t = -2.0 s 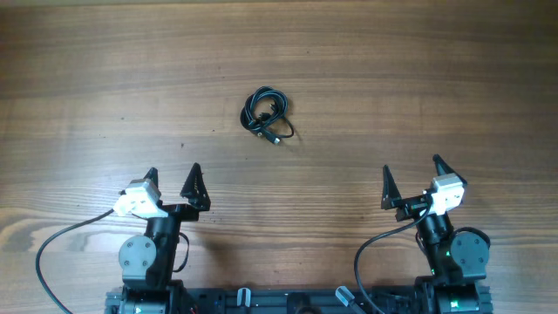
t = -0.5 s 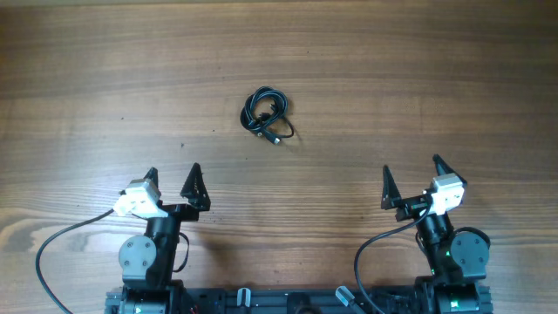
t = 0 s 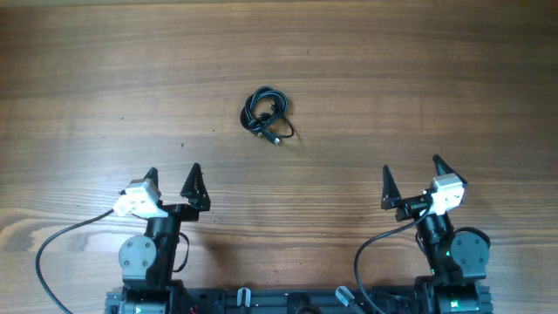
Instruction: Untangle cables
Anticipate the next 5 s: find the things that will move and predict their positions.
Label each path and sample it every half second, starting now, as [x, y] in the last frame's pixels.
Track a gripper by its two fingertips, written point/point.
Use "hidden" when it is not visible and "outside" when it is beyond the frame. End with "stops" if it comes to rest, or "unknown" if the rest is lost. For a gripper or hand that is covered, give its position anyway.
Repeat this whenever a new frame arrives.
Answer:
robot's left gripper: [156, 168]/[195, 164] [156, 168]/[195, 164] [156, 168]/[195, 164] [156, 168]/[195, 164] [156, 168]/[195, 164] [156, 168]/[195, 164] [156, 168]/[195, 164] [155, 169]/[195, 164] [147, 153]/[191, 145] [159, 93]/[207, 82] [201, 81]/[234, 73]
robot's right gripper: [386, 167]/[432, 156] [386, 167]/[432, 156] [386, 167]/[432, 156] [386, 167]/[432, 156] [386, 167]/[432, 156] [386, 167]/[432, 156] [384, 167]/[430, 156] [375, 175]/[417, 162] [378, 166]/[421, 149] [371, 138]/[413, 121] [352, 117]/[385, 109]

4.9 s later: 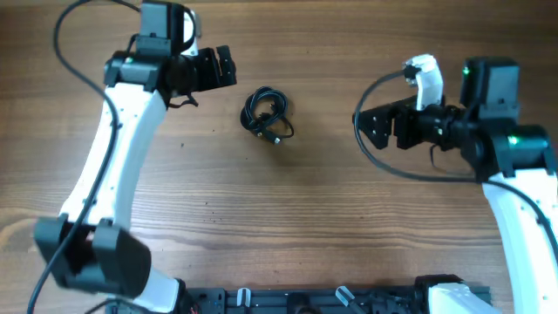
black cable bundle: [266, 114] [266, 114] [266, 114] [268, 111] [269, 108] [270, 110] [272, 86] [297, 76] [301, 70] [300, 73] [296, 74]
robot's left gripper: [194, 77]/[234, 69] [232, 95]/[252, 90] [241, 106]/[251, 103] [250, 105]/[253, 105] [253, 105]/[253, 105] [251, 98]/[251, 98] [262, 74]/[263, 74] [282, 61]/[283, 61] [287, 51]/[287, 51] stops
robot's right gripper: [355, 118]/[388, 107] [352, 115]/[378, 112] [352, 115]/[378, 113] [353, 114]/[379, 113] [353, 114]/[380, 112] [354, 89]/[380, 91] [337, 84]/[362, 94] [328, 75]/[349, 86] [321, 63]/[337, 71] [297, 73]/[309, 80] [294, 87]/[296, 89]

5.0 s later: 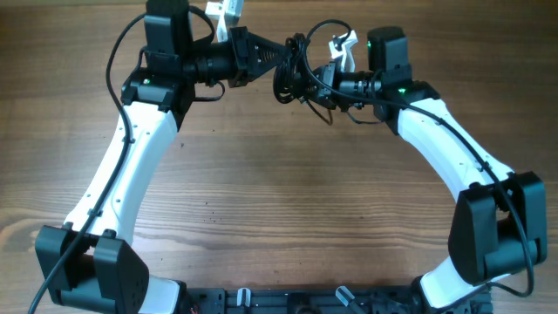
black cable bundle: [296, 74] [296, 79] [304, 81] [314, 82] [317, 73] [319, 72] [319, 72] [317, 73] [315, 73] [305, 75] [297, 77]
robot's left gripper: [288, 52]/[288, 52] [248, 33]/[251, 27] [281, 71]/[285, 69] [265, 77]/[282, 70] [280, 72]/[297, 67] [301, 69]/[317, 66] [301, 74]/[314, 72] [296, 71]/[307, 68] [296, 70]/[296, 70] [281, 65]/[281, 65] [249, 58]/[249, 58]
robot's right gripper: [294, 87]/[296, 89] [299, 93]/[302, 95] [303, 93]/[307, 95] [317, 95]/[320, 98] [316, 89]/[320, 92] stops

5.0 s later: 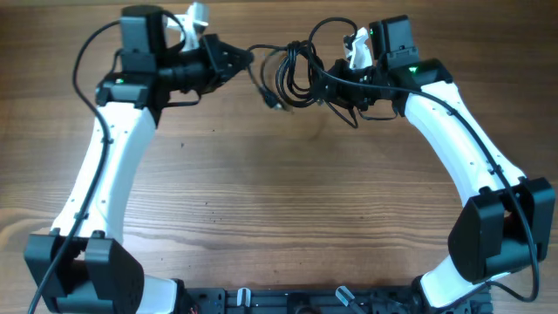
black cable bundle: [297, 77] [303, 74] [296, 76] [294, 81] [294, 82] [298, 84] [297, 85] [297, 87] [298, 87] [304, 85] [309, 83]
robot's left gripper: [249, 58]/[249, 58] [239, 85]/[257, 79] [248, 83]/[263, 74] [254, 72]/[265, 68] [265, 82]/[274, 77] [274, 88]/[282, 85] [258, 89]/[266, 85] [270, 93]/[278, 90] [263, 92]/[274, 88] [282, 90]/[291, 88] [288, 84]/[293, 82]

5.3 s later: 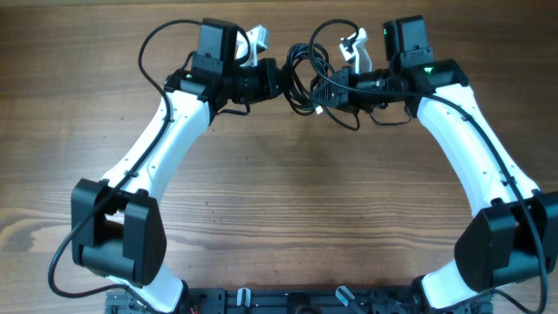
black cable bundle: [312, 82] [284, 90] [295, 95] [305, 99] [309, 95] [319, 90] [330, 82] [337, 88] [309, 110] [297, 115] [306, 110]
robot's left gripper: [292, 82]/[292, 82] [272, 84]/[272, 84] [287, 88]/[287, 88] [296, 87]/[296, 86] [296, 89]/[296, 89] [292, 99]/[292, 99] [284, 107]/[284, 107] [271, 112]/[271, 112] [259, 114]/[259, 114] [291, 77]/[291, 77] [298, 51]/[298, 51]
robot's right gripper: [311, 97]/[314, 98] [315, 91]/[337, 97] [303, 76]/[317, 80] [293, 79]/[302, 82] [303, 74]/[303, 74] [353, 31]/[353, 31] [415, 9]/[415, 9] [439, 46]/[440, 47] [466, 57]/[470, 62] [384, 59]/[397, 68] [342, 72]/[355, 74]

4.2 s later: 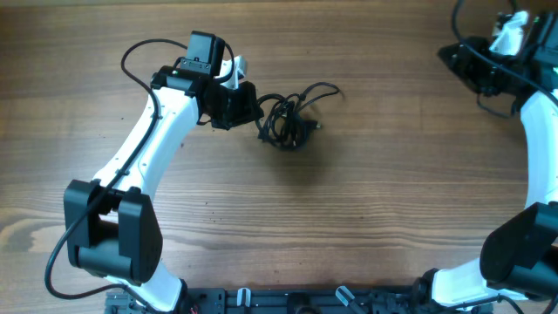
black cable bundle: [291, 119] [300, 113] [309, 107] [314, 106] [313, 110] [312, 106] [311, 98] [310, 89] [318, 83] [305, 89] [304, 86]
robot's left gripper: [263, 113]/[263, 113] [298, 53]/[298, 53] [299, 53]/[299, 52] [300, 58]/[300, 58] [296, 62]/[296, 62] [295, 64]/[295, 63] [292, 68]/[292, 68] [287, 83]/[301, 63] [306, 90]/[320, 82] [298, 89]/[318, 80] [287, 80]/[310, 64]
robot's right gripper: [432, 52]/[444, 64] [364, 63]/[377, 71] [329, 77]/[342, 76] [315, 80]/[329, 74] [308, 81]/[327, 69] [301, 88]/[313, 83] [304, 84]/[312, 83] [323, 71]/[324, 71] [335, 71]/[336, 72] [320, 79]/[321, 79] [317, 77]/[318, 77]

